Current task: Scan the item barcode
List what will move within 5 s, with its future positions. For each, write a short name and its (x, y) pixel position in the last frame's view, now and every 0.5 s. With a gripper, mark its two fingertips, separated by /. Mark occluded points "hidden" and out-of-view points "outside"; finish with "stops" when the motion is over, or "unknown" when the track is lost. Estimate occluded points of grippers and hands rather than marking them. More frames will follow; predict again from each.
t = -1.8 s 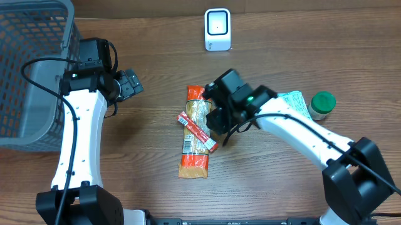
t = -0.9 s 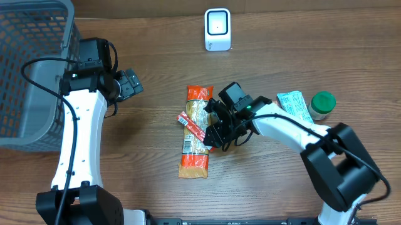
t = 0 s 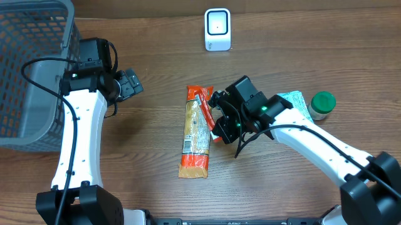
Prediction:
thin red stick packet: (207, 117) (215, 110) (222, 103) (228, 84) (231, 34) (224, 31) (228, 26) (231, 24) (230, 23) (226, 23) (222, 23)
robot's right gripper: (216, 133)/(216, 133) (222, 137)/(222, 137) (238, 149)/(238, 149) (244, 99)/(244, 99) (250, 55)/(250, 55) (244, 47)/(244, 47) (247, 37)/(247, 37) (250, 30)/(250, 30) (247, 35)/(247, 35) (246, 30)/(246, 30) (242, 38)/(242, 38)

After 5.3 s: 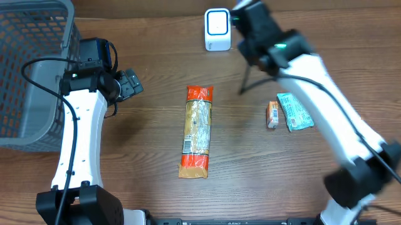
thin red stick packet: hidden hidden (267, 102) (253, 114) (257, 118) stops
robot's right gripper: (262, 40)/(262, 40) (285, 100)/(285, 100) (264, 113)/(264, 113) (257, 130)/(257, 130) (250, 133)/(261, 132) (223, 117)/(237, 115) (207, 127)/(221, 123) (190, 131)/(210, 127) (197, 133)/(216, 130) (204, 136)/(225, 128) (196, 115)/(220, 108)

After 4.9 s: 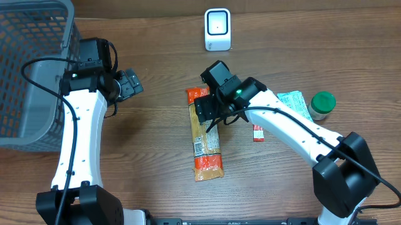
long pasta pack with orange ends: (204, 134) (204, 134) (219, 139) (221, 135) (221, 135) (221, 135) (221, 135) (221, 135) (221, 136) (219, 138) (217, 141)
robot's right gripper: (198, 114)/(221, 107) (196, 138)/(219, 129) (214, 147)/(236, 130) (212, 136)/(233, 122) (212, 135)/(232, 122) (213, 135)/(232, 122) (210, 133)/(231, 120) (211, 132)/(229, 122) (211, 136)/(234, 123) (213, 135)/(229, 126) (213, 139)/(218, 133)

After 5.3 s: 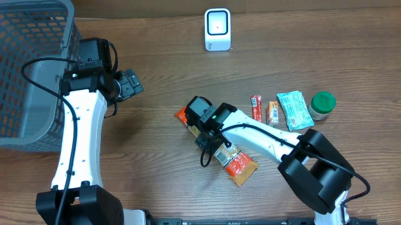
long pasta pack with orange ends: (216, 142) (216, 137) (216, 132) (219, 126) (241, 52) (219, 27) (211, 8) (200, 1) (201, 0) (200, 2) (237, 13)
robot's right gripper: (208, 148)/(219, 133) (211, 144)/(216, 137) (213, 138)/(217, 132) (216, 126)/(220, 122) (240, 54)/(245, 50) (218, 26)/(221, 21) (208, 5)/(210, 1) (198, 2)/outside outside (199, 3)/(201, 0) (212, 6)/(214, 3)

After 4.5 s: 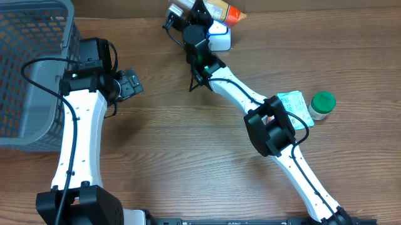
thin red stick packet: hidden hidden (257, 118) (257, 118) (257, 118) (266, 119) (277, 120) (285, 120) stops
long pasta pack with orange ends: (200, 2) (237, 13) (260, 36) (237, 99) (239, 113) (249, 115) (260, 115) (268, 115) (265, 117) (263, 121) (263, 121)
small orange box: (273, 114) (273, 114) (273, 114) (273, 114) (273, 114) (278, 116) (287, 116) (295, 116) stops
teal packet: (295, 111) (295, 111) (295, 111) (295, 111) (295, 111) (296, 111) (301, 111) (308, 111) stops
jar with green lid: (322, 105) (322, 105) (322, 105) (322, 105) (322, 105) (322, 105) (326, 105) (333, 105) stops
robot's right gripper: (199, 3)/(201, 0) (212, 6)/(214, 3) (255, 42)/(259, 40) (237, 95)/(241, 94) (239, 109)/(242, 109) (250, 112)/(254, 111) (275, 111)/(279, 111) (272, 111)/(276, 111) (263, 115)/(266, 114) (257, 121)/(271, 119) (263, 107)/(279, 106)

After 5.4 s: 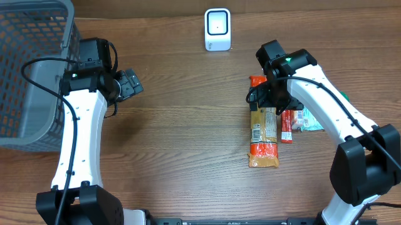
robot's right gripper: (256, 109)/(287, 107) (256, 108)/(287, 107) (253, 103)/(284, 102) (255, 94)/(288, 93) (281, 85)/(321, 84) (346, 127)/(392, 122) (345, 142)/(388, 137) (329, 131)/(374, 117) (303, 127)/(339, 117) (297, 131)/(330, 124) (296, 132)/(331, 123)

